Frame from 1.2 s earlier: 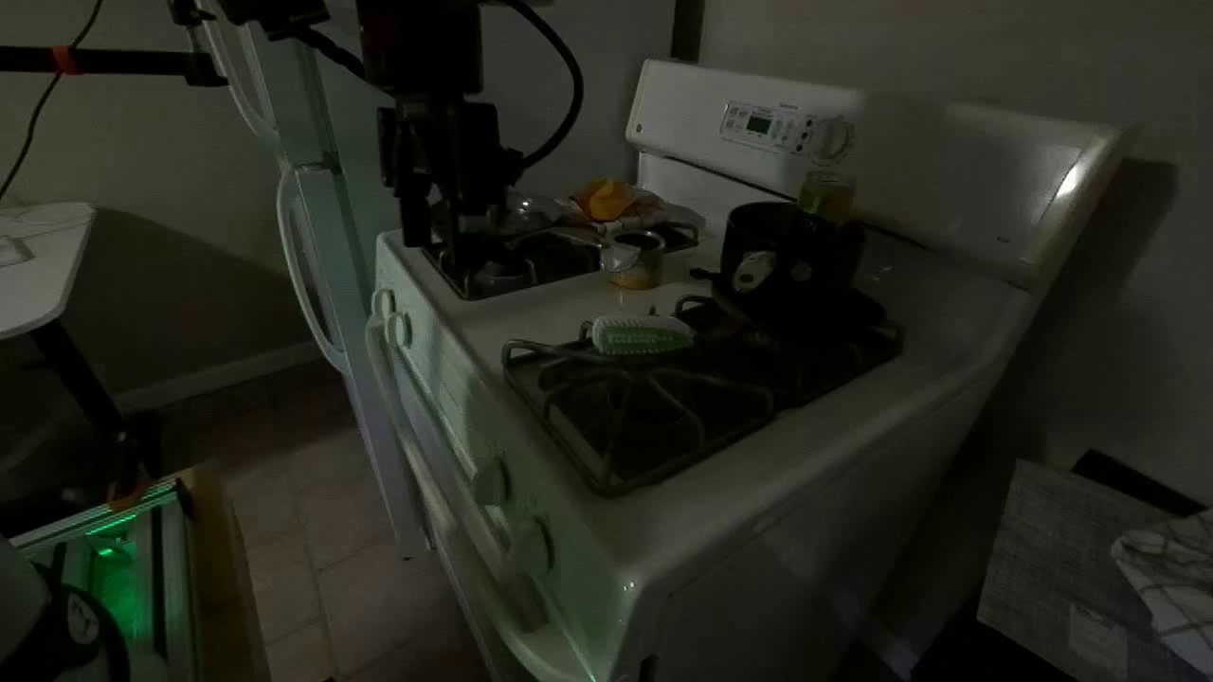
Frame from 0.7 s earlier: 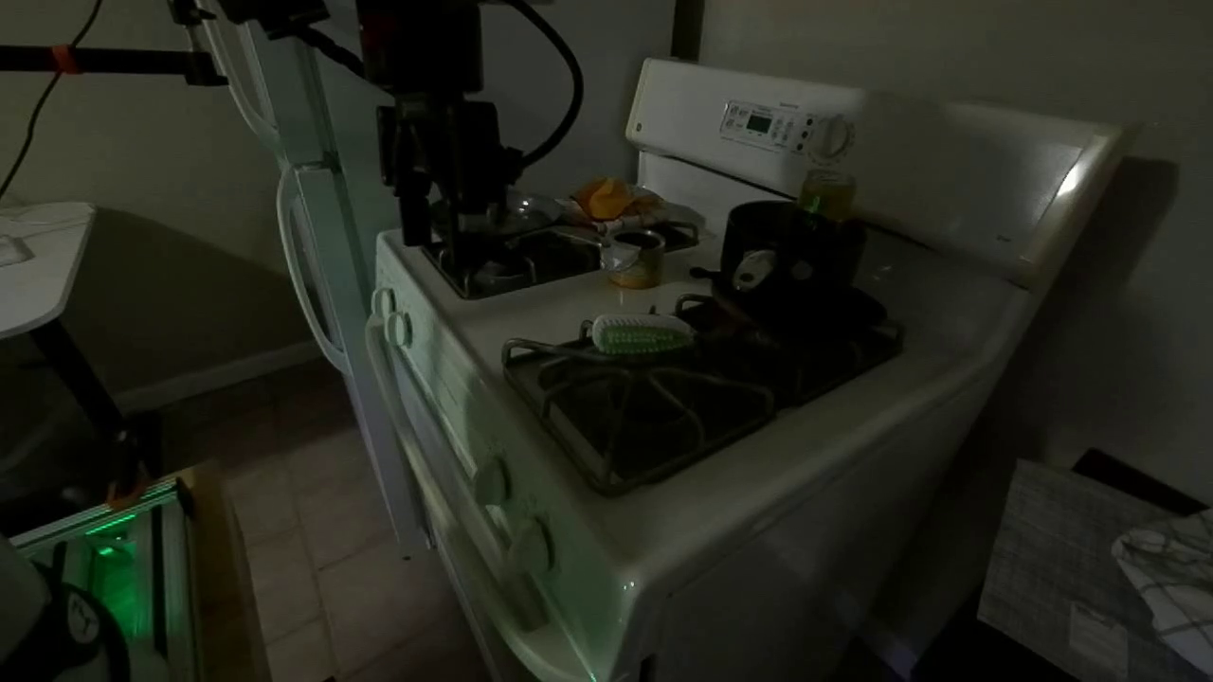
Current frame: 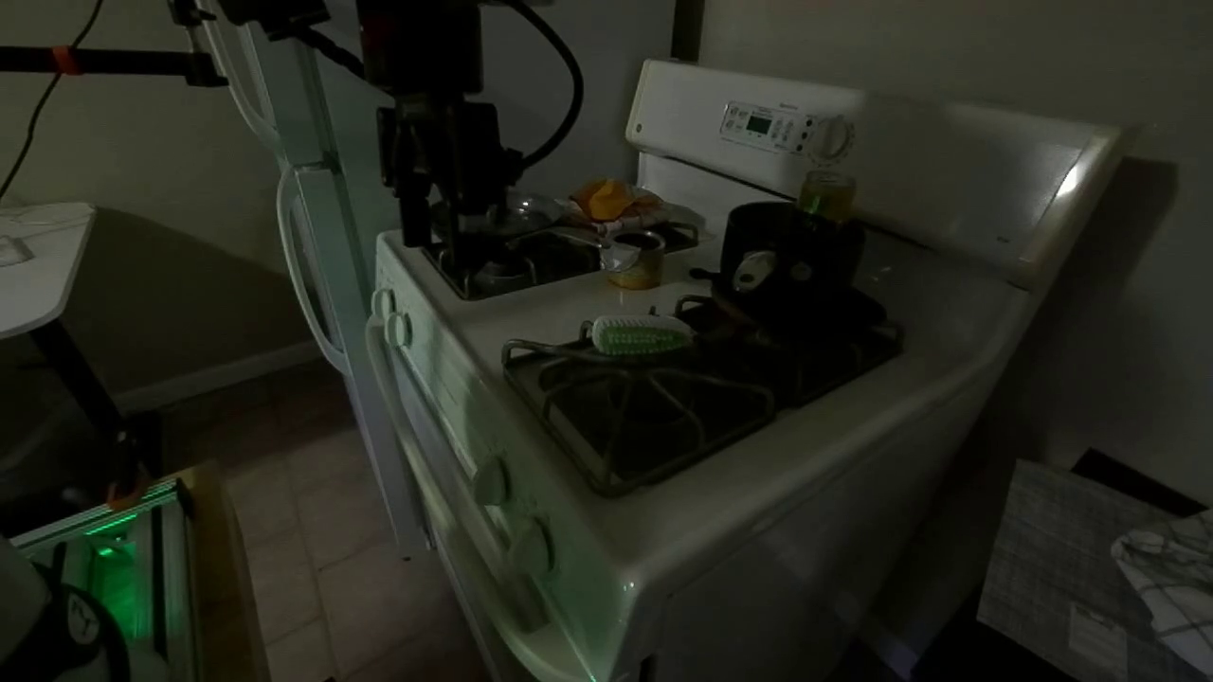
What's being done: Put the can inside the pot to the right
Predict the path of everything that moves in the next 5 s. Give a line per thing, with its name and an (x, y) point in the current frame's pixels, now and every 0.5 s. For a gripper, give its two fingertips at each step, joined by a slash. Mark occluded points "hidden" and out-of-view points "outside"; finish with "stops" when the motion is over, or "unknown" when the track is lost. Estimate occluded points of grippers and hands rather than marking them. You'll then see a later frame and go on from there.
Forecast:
gripper: (470, 267)/(422, 249) (470, 267)/(422, 249) (468, 253)/(428, 229) (516, 156)/(501, 123) (537, 155)/(526, 122) (548, 168)/(539, 135) (624, 197)/(613, 162) (654, 249)/(645, 217) (657, 265)/(653, 243) (652, 265)/(650, 253) (651, 260)/(650, 256)

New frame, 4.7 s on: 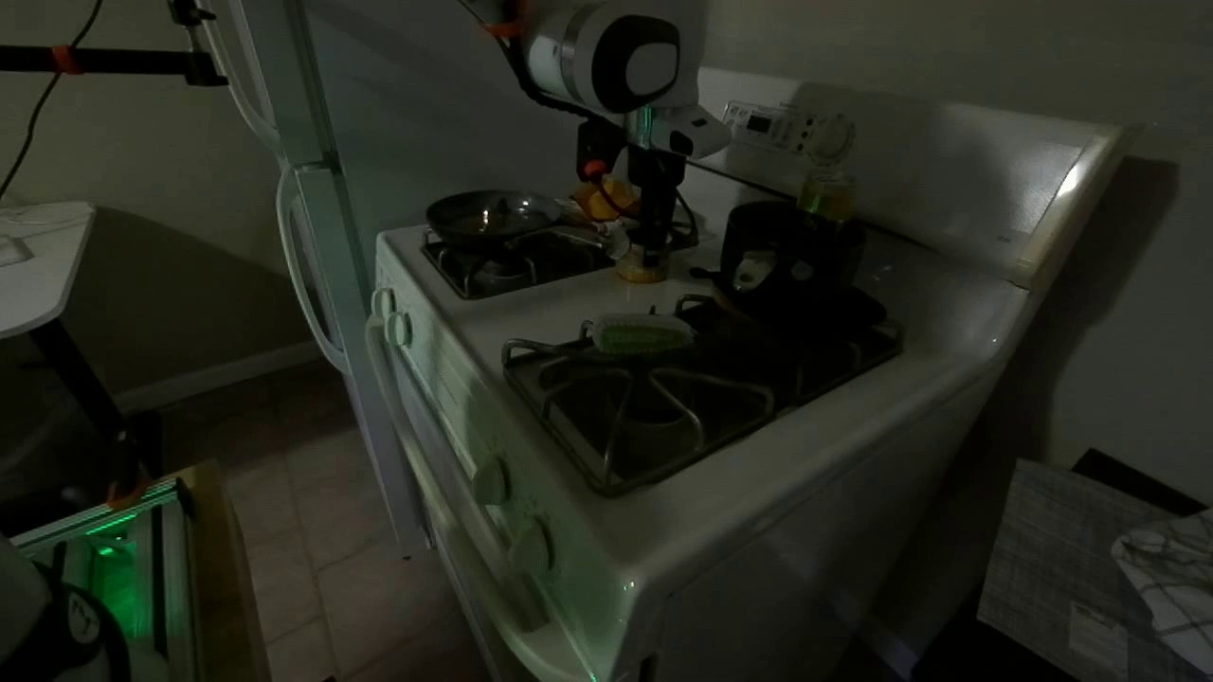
open tin can with yellow label: (643, 254) (641, 230) (646, 191) (694, 166) (727, 156) (741, 167) (767, 179) (781, 191) (773, 205) (768, 213) (767, 214)
gripper: (651, 267)/(649, 255) (651, 249)/(650, 245) (650, 195)/(649, 192) (712, 150)/(713, 146) (723, 161)/(724, 157) (738, 175)/(740, 171) (763, 186)/(766, 183) (782, 195)/(784, 192) (771, 207)/(773, 204) (766, 219)/(769, 216) (754, 229)/(765, 220)

